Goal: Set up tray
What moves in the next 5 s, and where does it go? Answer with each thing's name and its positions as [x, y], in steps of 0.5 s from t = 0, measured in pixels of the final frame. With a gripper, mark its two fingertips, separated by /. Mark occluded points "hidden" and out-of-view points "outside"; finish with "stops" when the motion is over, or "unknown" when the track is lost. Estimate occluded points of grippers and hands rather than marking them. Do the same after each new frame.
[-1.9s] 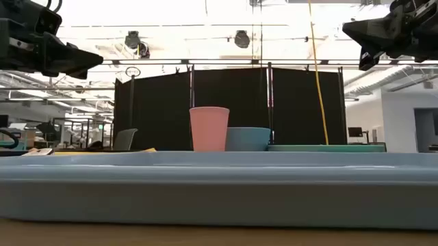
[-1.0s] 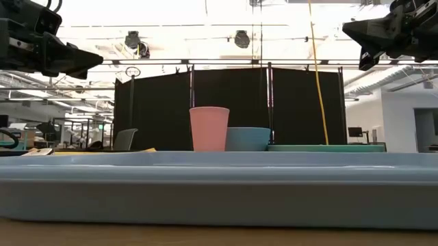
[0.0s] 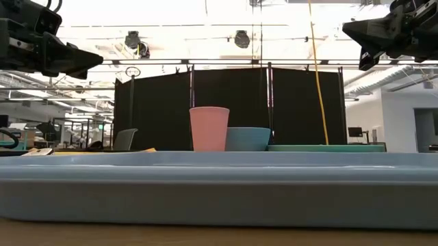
robot's right gripper: [343, 45]/[343, 45] [343, 45]/[343, 45] [343, 45]/[343, 45] [343, 45]/[343, 45] [343, 44]/[343, 44] [334, 34]/[334, 34] [331, 48]/[331, 48] [319, 104]/[322, 105] [319, 127]/[331, 128] [332, 135]/[345, 135] [330, 142]/[341, 142]

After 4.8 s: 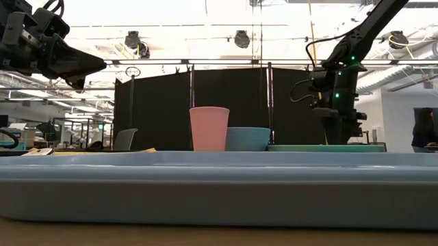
green plate: [326, 152] [324, 150] [322, 149] [313, 146] [303, 131] [300, 98] [340, 67] [374, 85] [382, 107] [386, 127] [389, 147]
blue bowl: [246, 141] [244, 141] [241, 141] [236, 141] stops
robot's right gripper: [331, 141]/[344, 141] [330, 144]/[341, 144] [338, 158]/[345, 158] [336, 146]/[336, 146] [331, 120]/[331, 120] [321, 95]/[321, 95] [332, 74]/[332, 74] [334, 92]/[334, 92] [337, 118]/[337, 118] [338, 140]/[338, 140] [340, 141]/[340, 141]

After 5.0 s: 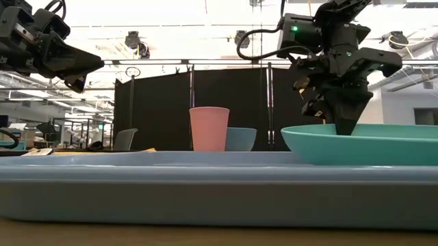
blue bowl: [234, 141] [234, 141] [234, 141] [234, 141] [234, 141] [234, 141] [234, 141] [234, 141] [234, 141] [234, 141] [233, 121]
robot's left gripper: [103, 63]/[100, 60] [103, 63]/[100, 60] [103, 63]/[100, 60] [103, 63]/[100, 60] [115, 76]/[115, 74] [163, 64]/[165, 63] [221, 78]/[223, 77] [229, 109]/[233, 109] [222, 129]/[229, 128] [221, 141]/[226, 143] [224, 143]/[224, 144]
robot's right gripper: [340, 141]/[340, 141] [336, 141]/[332, 143] [328, 111]/[321, 114] [319, 32]/[319, 32] [329, 41]/[329, 41] [330, 47]/[330, 47] [330, 47]/[330, 47] [331, 56]/[331, 56] [327, 62]/[327, 62] stops

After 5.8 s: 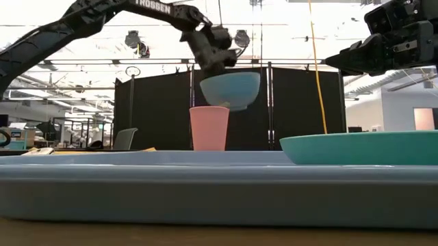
blue bowl: [231, 90] [255, 60] [303, 24] [356, 52] [290, 55] [280, 59] [287, 62] [294, 64] [297, 66] [299, 68] [300, 72]
robot's left gripper: [229, 97]/[229, 97] [253, 76]/[253, 75] [301, 37]/[301, 36] [332, 63]/[332, 63] [275, 46]/[275, 46] [261, 44]/[261, 44] [267, 54]/[267, 54] [278, 47]/[278, 47] [277, 47]/[278, 48] [279, 27]/[289, 40] [211, 5]/[216, 5]
robot's right gripper: [327, 62]/[327, 62] [333, 42]/[333, 42] [328, 56]/[328, 56] [326, 61]/[326, 61] [322, 56]/[322, 56] [325, 56]/[327, 58] [314, 59]/[324, 63] [307, 71]/[317, 74] [314, 72]/[316, 72] [313, 78]/[313, 78] [311, 85]/[311, 85]

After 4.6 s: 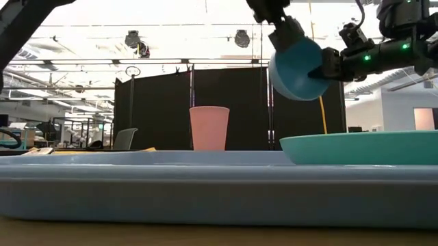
blue bowl: [300, 68] [300, 73] [304, 64] [326, 41] [363, 40] [409, 63] [419, 98] [425, 112] [420, 115] [412, 115] [407, 115]
robot's left gripper: [277, 16]/[286, 33] [198, 10]/[201, 9] [173, 36]/[173, 36] [150, 67]/[150, 67] [148, 75]/[148, 74] stops
robot's right gripper: [312, 77]/[312, 77] [307, 79]/[307, 79] [303, 70]/[303, 70] [313, 54]/[313, 54] [328, 73]/[328, 73] [370, 101]/[370, 101] [371, 121]/[371, 121] [380, 137]/[380, 137] [362, 136]/[361, 136] [365, 130]/[360, 133] [349, 47]/[342, 53]

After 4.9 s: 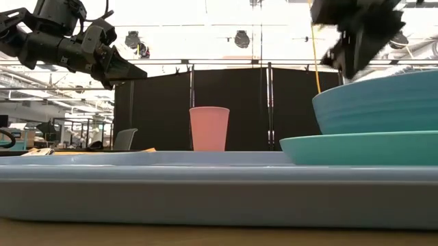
pink cup: [209, 131] [209, 131] [209, 131] [209, 131] [209, 131] [209, 131] [209, 131] [209, 131] [212, 123] [227, 84] [233, 96]
robot's left gripper: [148, 74]/[148, 73] [148, 74]/[148, 73] [148, 76]/[148, 74] [153, 69]/[154, 68] [194, 69]/[195, 68] [214, 94]/[216, 91] [213, 122]/[213, 122] [213, 127]/[213, 127] [217, 114]/[217, 114] [238, 57]/[238, 57] [235, 89]/[235, 89]
robot's right gripper: [355, 73]/[348, 80] [343, 18]/[343, 18] [333, 47]/[333, 47] [328, 60]/[328, 60] [327, 60]/[327, 60] [328, 59]/[328, 59] [329, 60]/[329, 60] [329, 60]/[329, 60] [329, 60]/[329, 60] [330, 57]/[330, 57] [333, 46]/[333, 46]

